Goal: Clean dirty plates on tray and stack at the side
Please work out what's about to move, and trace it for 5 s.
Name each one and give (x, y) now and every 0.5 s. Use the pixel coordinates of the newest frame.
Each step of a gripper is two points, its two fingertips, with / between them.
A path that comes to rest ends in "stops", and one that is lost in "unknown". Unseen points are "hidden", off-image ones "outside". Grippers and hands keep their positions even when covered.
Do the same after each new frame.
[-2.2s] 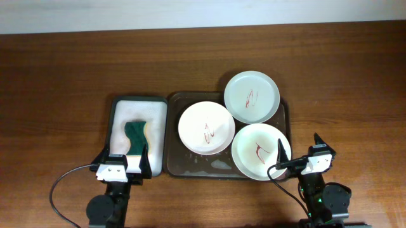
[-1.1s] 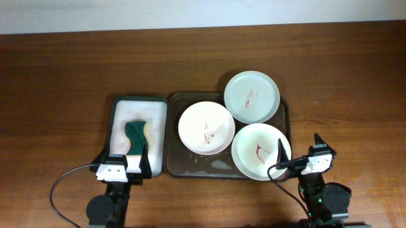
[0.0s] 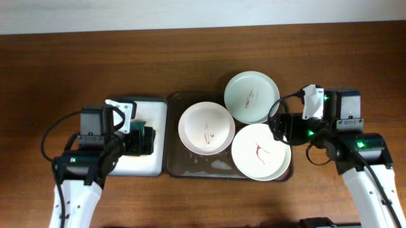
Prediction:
green and yellow sponge: (136, 137) (137, 138) (139, 138) (141, 137) (140, 137) (140, 130) (133, 107) (129, 100) (131, 107) (148, 124) (164, 116)
pale pink plate: (206, 128) (206, 128) (206, 128) (206, 128) (206, 128) (203, 129) (198, 131) stops
robot's left gripper: (122, 131)/(154, 133) (131, 137)/(147, 135) (130, 144)/(151, 141) (141, 138)/(141, 138) (140, 139)/(142, 138) (141, 135)/(141, 135) (135, 112)/(135, 112) (136, 110)/(136, 110) (133, 111)/(133, 111) (147, 120)/(147, 120) (157, 121)/(157, 121)
robot's right gripper: (269, 121)/(299, 120) (266, 121)/(295, 120) (265, 118)/(293, 117) (226, 122)/(243, 118) (225, 127)/(234, 125) (228, 129)/(230, 129) (224, 133)/(226, 132) stops

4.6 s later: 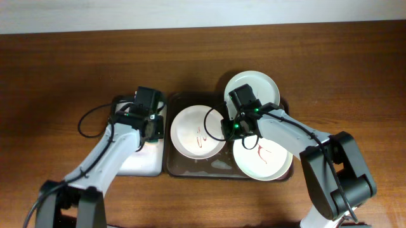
green and yellow sponge: (151, 127) (167, 113) (198, 129) (203, 133) (202, 134) hidden hidden (148, 137) stops
pale pink plate: (198, 131) (198, 131) (199, 132) (199, 132) (199, 132) (200, 131) (206, 126) (209, 118) (207, 107) (248, 97) (296, 91)
robot's left gripper: (150, 127)/(150, 127) (165, 115)/(165, 115) (206, 130)/(206, 130) (194, 131)/(194, 131) (201, 135)/(201, 135) (183, 126)/(183, 126) (148, 124)/(148, 124) (148, 137)/(153, 136) (139, 139)/(163, 137) (140, 127)/(164, 125) (140, 124)/(162, 122)
robot's right gripper: (224, 133)/(226, 133) (224, 133)/(226, 133) (224, 133)/(226, 133) (224, 134)/(226, 133) (224, 135)/(226, 134) (223, 135)/(228, 135) (226, 136)/(226, 136) (240, 110)/(240, 110) (234, 104)/(234, 104) (247, 100)/(247, 100) (332, 106)/(332, 106)

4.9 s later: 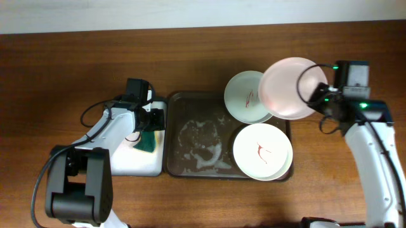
pale pink plate: (293, 88) (313, 110) (319, 118) stops
cream plate: (263, 152) (263, 152) (263, 152) (263, 152) (263, 152) (262, 152) (261, 151) (243, 150) (227, 147) (223, 145) (223, 145)
robot's left gripper: (140, 123)/(162, 122) (149, 123)/(150, 123) (135, 138)/(161, 136) (148, 146)/(149, 146) (131, 135)/(161, 133) (131, 135)/(161, 132) (131, 135)/(161, 132) (131, 135)/(161, 132) (131, 136)/(161, 133) (131, 134)/(160, 131) (146, 131)/(151, 129)
robot's right gripper: (322, 100)/(322, 100) (348, 128)/(348, 128) (309, 137)/(325, 151) (286, 143)/(301, 148) (286, 145)/(303, 149) (283, 165)/(293, 168) (280, 161)/(291, 166) (266, 160)/(272, 162) (248, 145)/(252, 145) stops

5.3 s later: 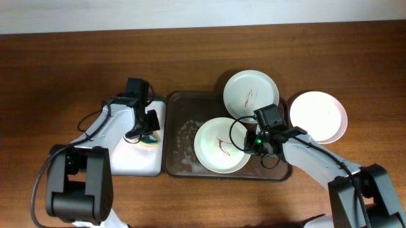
green and yellow sponge: (148, 132) (140, 122) (122, 103) (125, 105) (162, 119) (205, 137) (220, 138) (216, 137) (166, 130) (148, 133) (148, 136)
cream plate: (223, 145) (223, 145) (223, 145) (222, 145) (219, 145) (218, 145) (218, 144) (218, 143) (218, 146) (243, 129) (245, 117)
robot's left gripper: (149, 130)/(149, 130) (138, 120)/(138, 120) (130, 115)/(130, 115) (129, 114)/(129, 114) (155, 125)/(155, 125) (207, 136)/(207, 136) (224, 144)/(224, 144) (208, 142)/(208, 142) (166, 123)/(166, 123) (147, 130)/(147, 130) (138, 134)/(157, 132)
robot's right gripper: (249, 146)/(249, 146) (249, 146)/(249, 146) (249, 146)/(249, 146) (249, 146)/(249, 146) (247, 147)/(247, 147) (244, 148)/(244, 148) (244, 148)/(244, 148) (244, 148)/(244, 148) (244, 147)/(244, 147) (270, 125)/(270, 125) (272, 111)/(272, 110)

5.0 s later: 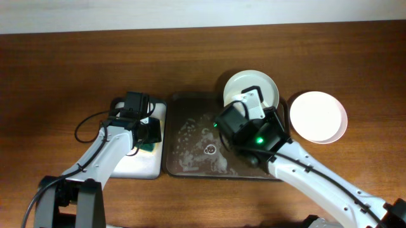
cream plate: (245, 117) (243, 104) (279, 109) (316, 114) (320, 117) stops
pale blue plate: (251, 96) (251, 96) (251, 96) (251, 96) (251, 96) (252, 96) (245, 108) (236, 123) (230, 132) stops
robot's left gripper: (138, 134)/(157, 132) (137, 125)/(160, 123) (150, 119)/(150, 119) (139, 142)/(160, 140) (146, 142)/(156, 141) (133, 132)/(162, 130) (133, 131)/(162, 128) (133, 131)/(162, 128) (144, 133)/(161, 130) (142, 129)/(163, 125) (149, 132)/(159, 130)
robot's right gripper: (272, 111)/(272, 110) (267, 104)/(268, 104) (316, 111)/(316, 111) (354, 125)/(354, 125) (301, 104)/(311, 109) (275, 103)/(286, 106) (274, 101)/(275, 101) (261, 134)/(261, 134) (256, 135)/(256, 135) stops

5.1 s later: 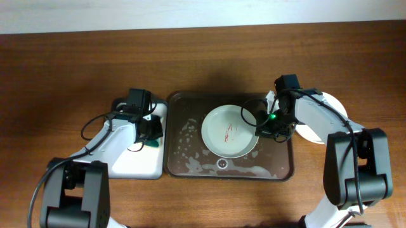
green and yellow sponge: (152, 133) (148, 121) (135, 100) (132, 96) (152, 111) (174, 123) (193, 125) (213, 127) (184, 127) (155, 126) (152, 132)
pale blue plate: (230, 132) (230, 132) (230, 132) (230, 132) (223, 136) (218, 140) stops
robot's left gripper: (152, 132)/(155, 131) (151, 120)/(151, 120) (130, 104)/(130, 104) (129, 102)/(129, 102) (143, 117)/(143, 117) (195, 119)/(195, 119) (225, 134)/(225, 134) (212, 127)/(212, 127) (204, 129)/(204, 129) (152, 121)/(152, 121) (143, 130)/(161, 127)
robot's right gripper: (256, 134)/(256, 134) (256, 134)/(256, 134) (256, 134)/(256, 134) (256, 134)/(256, 134) (247, 140)/(247, 140) (245, 139)/(245, 139) (245, 140)/(245, 140) (245, 140)/(245, 140) (242, 138)/(246, 139) (242, 142)/(246, 142) (253, 134)/(253, 134)

